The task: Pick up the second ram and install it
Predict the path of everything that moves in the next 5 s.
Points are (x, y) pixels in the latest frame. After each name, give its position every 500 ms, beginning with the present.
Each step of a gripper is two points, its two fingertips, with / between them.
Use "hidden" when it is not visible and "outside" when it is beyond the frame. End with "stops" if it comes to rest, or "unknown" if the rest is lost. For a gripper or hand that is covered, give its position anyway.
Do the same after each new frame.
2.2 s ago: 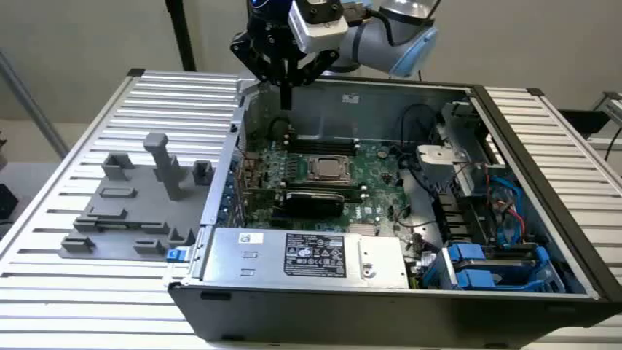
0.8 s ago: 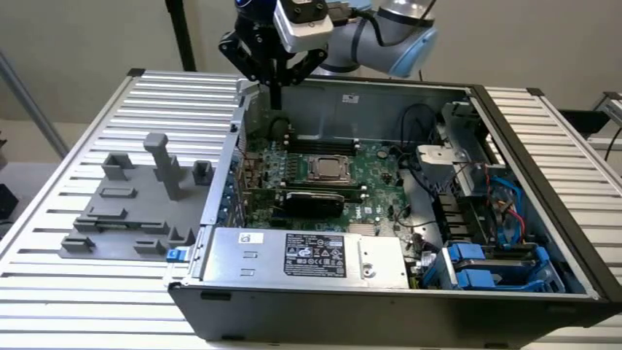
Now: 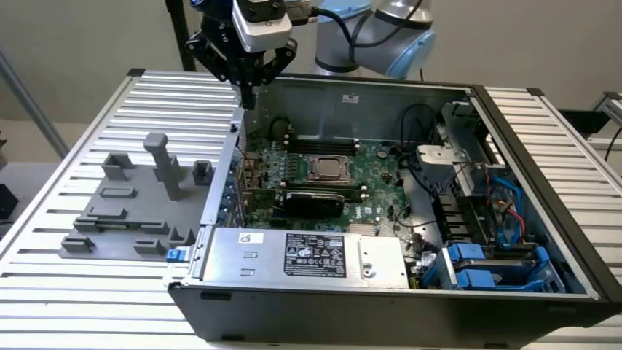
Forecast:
black robot gripper: (246, 109)/(252, 109) (228, 111)/(234, 111) (210, 112)/(216, 112) (192, 114)/(198, 114) (175, 117)/(180, 117) (156, 122)/(162, 121) (137, 127)/(143, 126) (118, 132)/(124, 131) (100, 138)/(106, 137) (86, 143)/(92, 141) (81, 144)/(87, 142)

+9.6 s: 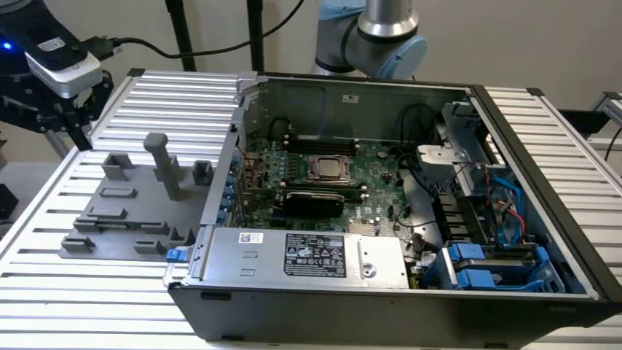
black robot gripper: (83, 150)/(88, 149) (83, 151)/(89, 150) (83, 152)/(89, 150) (84, 153)/(89, 151) (84, 154)/(89, 151) (84, 155)/(90, 152) (85, 157)/(90, 153) (85, 158)/(90, 154) stops

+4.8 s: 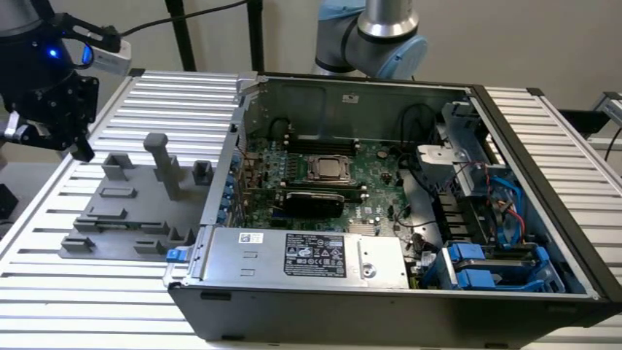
black robot gripper: (86, 161)/(90, 157) (86, 163)/(90, 159) (86, 165)/(91, 162) (87, 168)/(91, 164) (89, 174)/(93, 170) (91, 180)/(94, 176) (93, 185)/(96, 182) (95, 191)/(98, 187) (97, 196)/(100, 192) (100, 201)/(103, 197) (103, 206)/(106, 202)

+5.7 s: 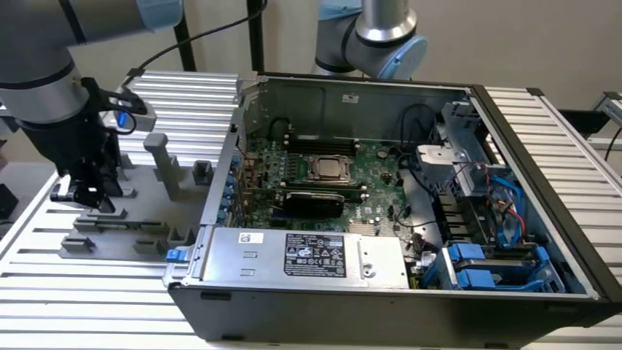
black robot gripper: (108, 213)/(110, 209) (111, 217)/(114, 212) (114, 221)/(117, 215) (116, 225)/(120, 216) (118, 228)/(122, 217) (120, 230)/(124, 218) (121, 232)/(126, 218) (122, 232)/(126, 220) stops

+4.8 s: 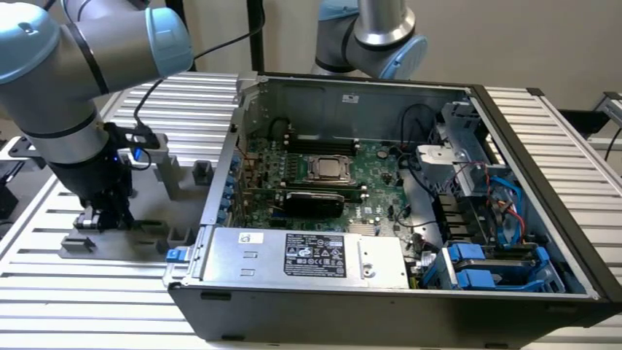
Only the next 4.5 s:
green RAM stick: (120, 225) (120, 225) (120, 225) (120, 225) (119, 224) (116, 218) (112, 211) (108, 202) (104, 192) (100, 183)
black robot gripper: (124, 227)/(126, 224) (124, 227)/(126, 224) (124, 227)/(126, 224) (124, 227)/(126, 224) (124, 227)/(126, 223) (121, 222)/(122, 218) (117, 215)/(119, 211) (113, 205)/(115, 202) (110, 196)/(112, 192) (106, 187)/(108, 183)

